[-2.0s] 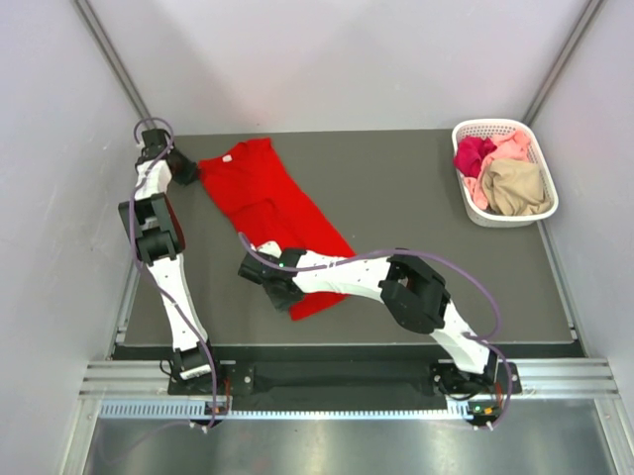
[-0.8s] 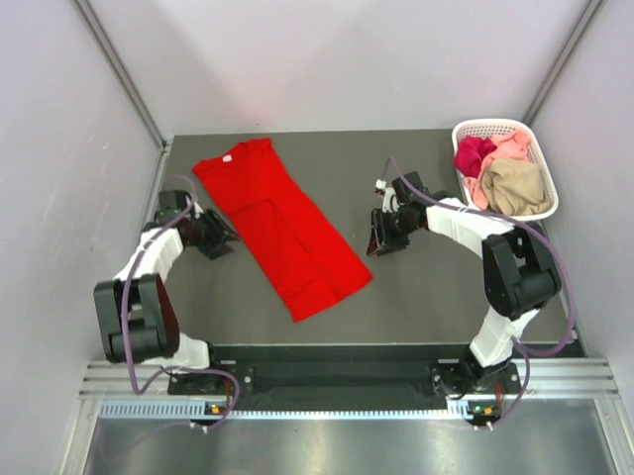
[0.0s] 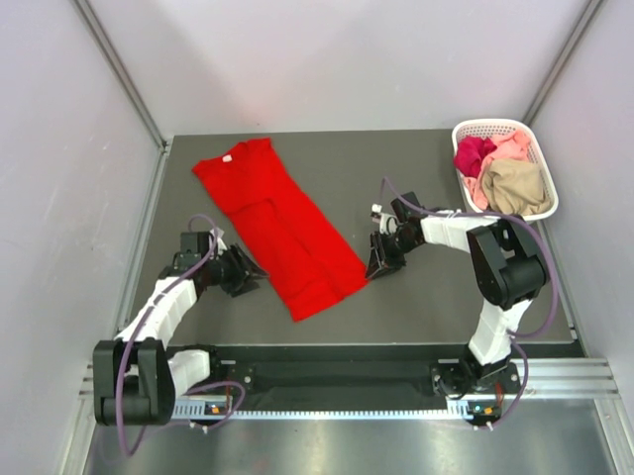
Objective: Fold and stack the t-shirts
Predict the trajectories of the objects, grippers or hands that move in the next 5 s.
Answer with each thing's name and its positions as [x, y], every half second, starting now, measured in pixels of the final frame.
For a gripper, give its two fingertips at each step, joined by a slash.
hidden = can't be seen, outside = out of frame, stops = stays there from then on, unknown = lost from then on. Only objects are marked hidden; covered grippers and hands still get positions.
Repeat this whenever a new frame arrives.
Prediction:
red t-shirt: [281, 229] [281, 229] [281, 229] [281, 229] [281, 229] [281, 229] [287, 235] [293, 242] [295, 243] [291, 234] [284, 224]
robot's left gripper: [259, 284]/[268, 275] [268, 292]/[277, 284] [278, 310]/[289, 302] [285, 311]/[292, 304] [291, 315]/[298, 310] [296, 316]/[297, 315] [296, 319]/[296, 319] [304, 332]/[304, 332] [307, 332]/[307, 332] [308, 309]/[308, 309] [288, 285]/[288, 285]
robot's right gripper: [367, 278]/[371, 278] [371, 279]/[372, 279] [370, 282]/[370, 282] [372, 281]/[372, 281] [372, 281]/[372, 281] [374, 281]/[374, 281] [384, 284]/[384, 284] [390, 293]/[390, 293] [390, 291]/[390, 291] [377, 273]/[377, 273] [360, 235]/[360, 235]

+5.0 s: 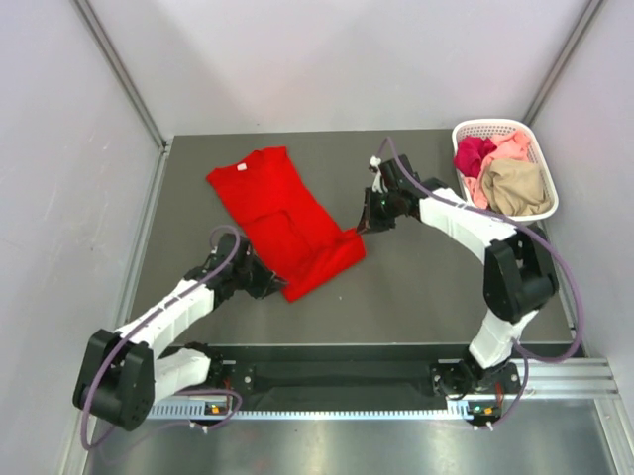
red t-shirt: [283, 224] [279, 216] [278, 211] [275, 210] [275, 210] [275, 210] [275, 210] [275, 210] [276, 211] [283, 217] [294, 229]
robot's left gripper: [286, 283]/[286, 283] [265, 253]/[265, 253] [255, 243]/[255, 243] [250, 235]/[250, 235] [243, 232]/[245, 229] [236, 224]/[240, 220] [245, 231]/[248, 227] [230, 222]/[233, 218] [226, 232]/[232, 225] [215, 227]/[221, 219] [227, 212]/[233, 206]
robot's right gripper: [358, 232]/[358, 232] [330, 203]/[330, 203] [319, 192]/[319, 192] [309, 187]/[309, 187] [311, 188]/[311, 188] [317, 195]/[324, 198] [335, 209]/[348, 209] [340, 230]/[352, 228] [339, 236]/[346, 235] [348, 257]/[348, 257] [354, 280]/[354, 280]

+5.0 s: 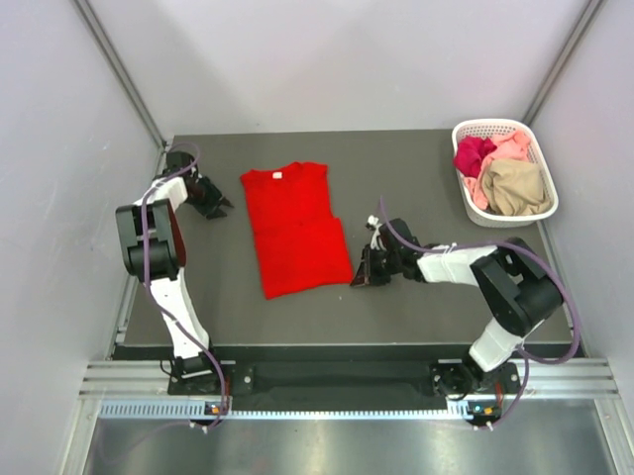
robot's left gripper: [227, 213]/[233, 206] [239, 251]/[245, 245] [256, 288]/[261, 284] [254, 290]/[254, 290] [249, 293]/[253, 290] [246, 294]/[259, 283] [253, 304]/[262, 296] [258, 300]/[258, 300] [252, 299]/[256, 296] [274, 266]/[277, 264] [273, 288]/[275, 286]
robot's right gripper: [352, 284]/[352, 284] [346, 302]/[352, 302] [340, 279]/[349, 279] [344, 287]/[346, 287] [345, 289]/[349, 289] [338, 285]/[350, 287] [335, 291]/[341, 292] [344, 292]/[344, 292] [343, 293]/[348, 293] [331, 285]/[331, 285] [300, 299]/[300, 299]

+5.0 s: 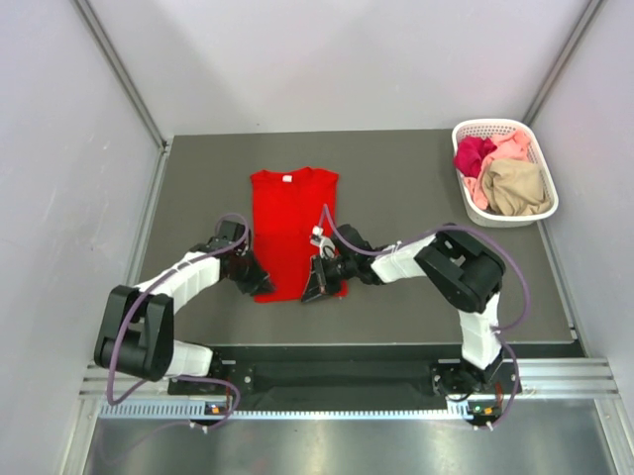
robot's left gripper: [272, 290]/[275, 289] [263, 293]/[266, 291] [247, 296]/[257, 289] [252, 304]/[258, 299] [256, 299]/[256, 299] [256, 299]/[256, 299] [257, 300]/[257, 300] [258, 301]/[258, 301] [258, 302]/[258, 302] [259, 288]/[259, 288] [259, 291]/[259, 291]
robot's right gripper: [301, 301]/[301, 301] [309, 306]/[309, 306] [332, 297]/[340, 297] [340, 288]/[351, 289] [336, 287]/[343, 288] [335, 288]/[343, 289] [339, 293]/[341, 293] [343, 297]/[350, 297] [343, 300]/[347, 300] [357, 305]/[357, 305] [344, 303]/[353, 303]

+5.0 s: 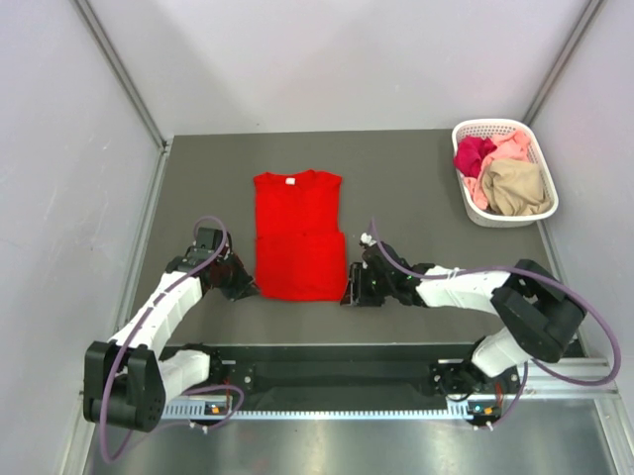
red t-shirt: [300, 237] [300, 237] [301, 237] [301, 232] [301, 222] [300, 209] [297, 204] [295, 194] stops
robot's left gripper: [259, 291]/[259, 291] [259, 292]/[259, 292] [259, 294]/[259, 294] [262, 284]/[262, 284] [261, 255]/[261, 255] [261, 208]/[261, 208] [256, 180]/[256, 180] [257, 163]/[257, 163] [241, 157]/[244, 155] [258, 191]/[262, 188] [254, 220]/[258, 217]
robot's right gripper: [342, 302]/[351, 302] [340, 300]/[343, 300] [349, 300]/[349, 300] [354, 290]/[354, 290] [350, 261]/[350, 261] [349, 206]/[349, 206] [333, 172]/[333, 172] [328, 159]/[328, 159] [329, 154]/[341, 156] [329, 190]/[344, 191] [328, 215]/[337, 215]

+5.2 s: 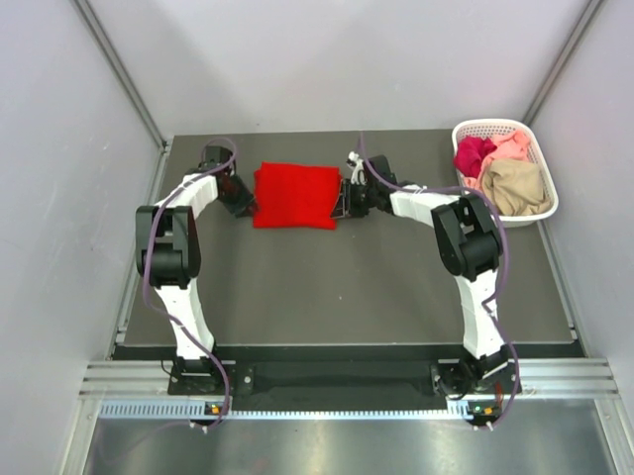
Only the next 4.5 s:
red t-shirt: [296, 196] [296, 196] [296, 196] [296, 196] [296, 196] [296, 196] [296, 196] [295, 196] [272, 190] [227, 183]
robot's left gripper: [254, 213]/[259, 209] [278, 159]/[282, 156] [268, 160]/[270, 156] [260, 152]/[264, 148] [278, 184]/[287, 182] [248, 191]/[263, 188] [252, 179]/[265, 177] [258, 191]/[258, 191] [235, 180]/[235, 180] [190, 175]/[190, 175]
robot's right gripper: [331, 217]/[335, 217] [333, 206]/[340, 207] [328, 183]/[332, 184] [338, 182]/[346, 185] [357, 179]/[383, 178] [376, 220]/[403, 218] [377, 222]/[405, 219] [372, 222]/[399, 219] [368, 223]/[394, 221] [361, 226]/[386, 224]

